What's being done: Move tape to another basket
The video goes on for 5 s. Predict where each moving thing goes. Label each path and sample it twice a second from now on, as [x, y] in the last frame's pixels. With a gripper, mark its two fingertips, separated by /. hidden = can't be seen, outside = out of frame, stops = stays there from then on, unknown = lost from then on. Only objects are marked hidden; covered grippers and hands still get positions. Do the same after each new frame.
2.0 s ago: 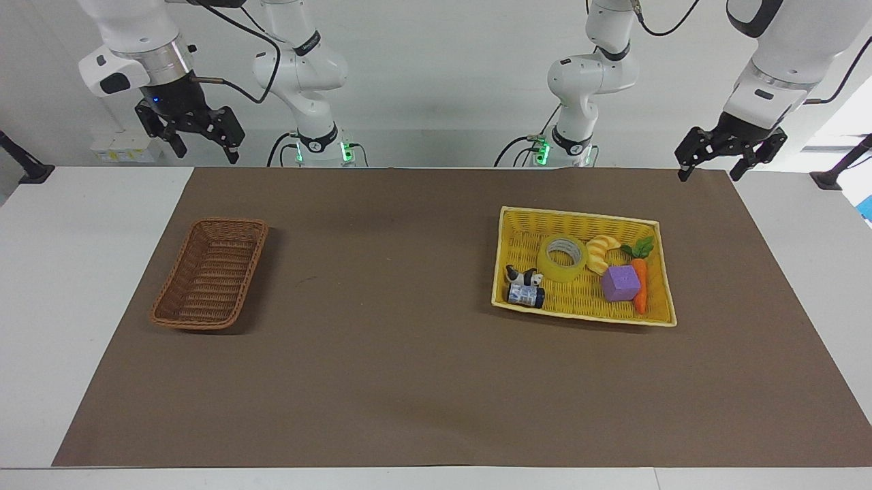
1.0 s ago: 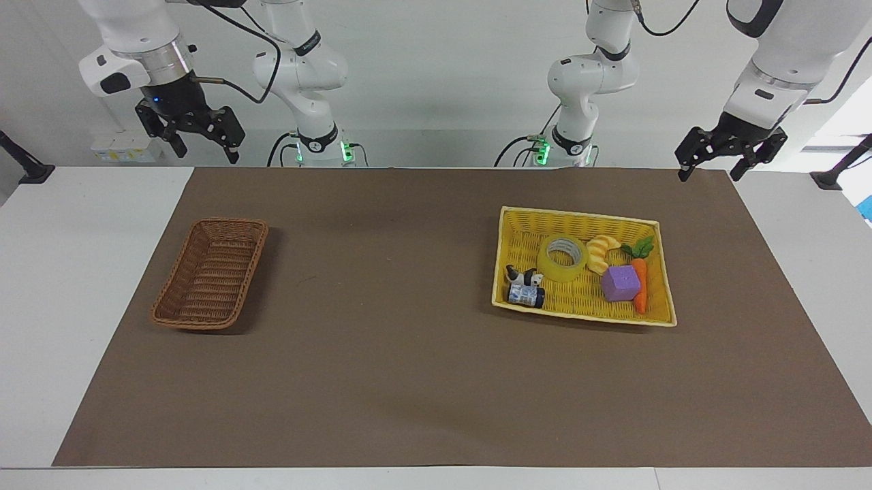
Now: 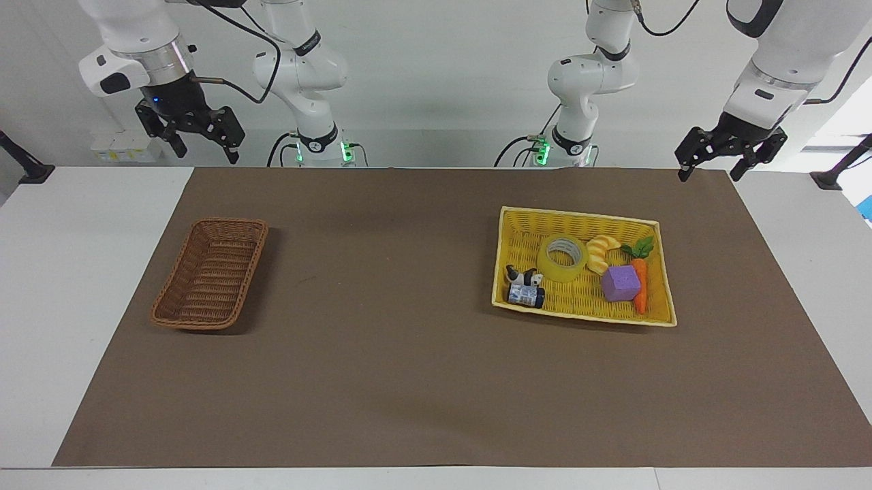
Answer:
right gripper: [683, 178]/[734, 178] [683, 178]/[734, 178] [683, 178]/[734, 178] [683, 178]/[734, 178] [683, 178]/[734, 178] [683, 178]/[734, 178] [682, 179]/[734, 179] [674, 200]/[726, 200] [660, 243]/[707, 244] [596, 259]/[634, 261] [556, 259]/[587, 261]

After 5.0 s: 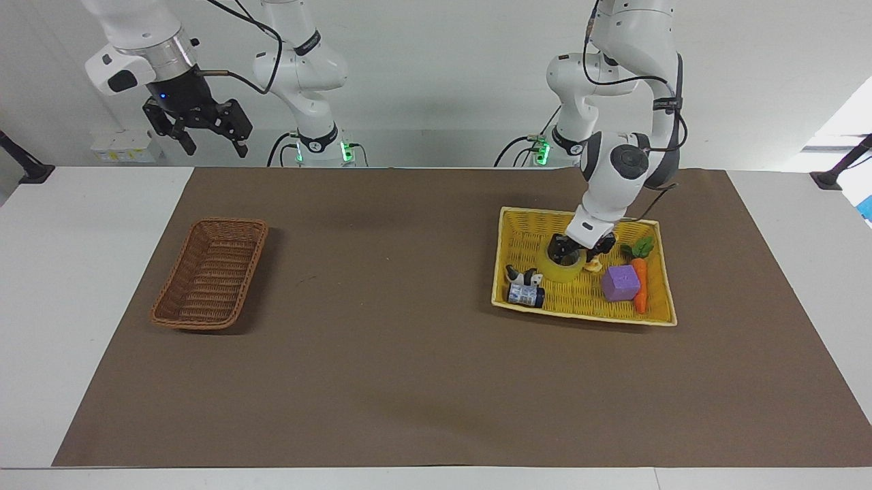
yellow tape roll: [561, 259] [559, 263] [572, 249] [547, 238] [469, 207] [423, 193] [401, 189] [392, 190] [383, 193] [319, 208] [250, 236]
left gripper: [191, 151]/[244, 155] [191, 151]/[244, 155] [191, 151]/[244, 155] [207, 153]/[259, 154] [300, 191]/[350, 185] [348, 202]/[391, 187] [362, 202]/[404, 186] [374, 190]/[401, 180] [366, 189]/[386, 181] [301, 204]/[320, 198] [234, 233]/[252, 226]
right gripper: [556, 259]/[587, 261] [570, 260]/[582, 260] [584, 248]/[595, 248] [562, 234]/[571, 232] [485, 206]/[496, 204] [439, 193]/[451, 191] [418, 189]/[430, 187] [405, 187]/[426, 190] [427, 190]/[463, 195] [504, 218]/[542, 218] [593, 233]/[634, 232]

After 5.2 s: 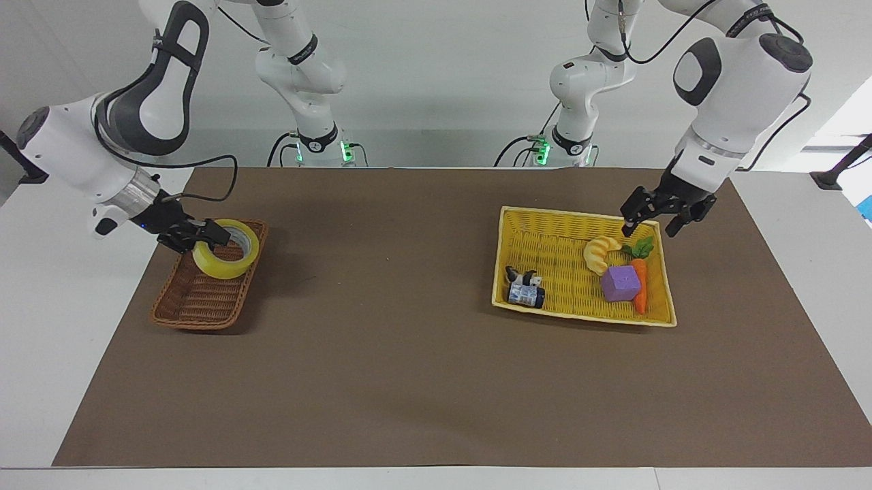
yellow tape roll: [226, 249] [216, 261] [216, 263] [218, 270] [216, 273] stops
left gripper: [211, 246]/[229, 240] [203, 260]/[222, 255] [202, 261]/[221, 256] [201, 270]/[220, 264] [181, 276]/[217, 262] [180, 259]/[230, 252] [210, 227]/[259, 228] [205, 181]/[255, 185] [191, 144]/[242, 149] stops
right gripper: [627, 233]/[670, 234] [660, 189]/[710, 189] [662, 186]/[713, 186] [660, 185]/[712, 185] [657, 184]/[709, 186] [665, 184]/[716, 185] [671, 180]/[723, 180] stops

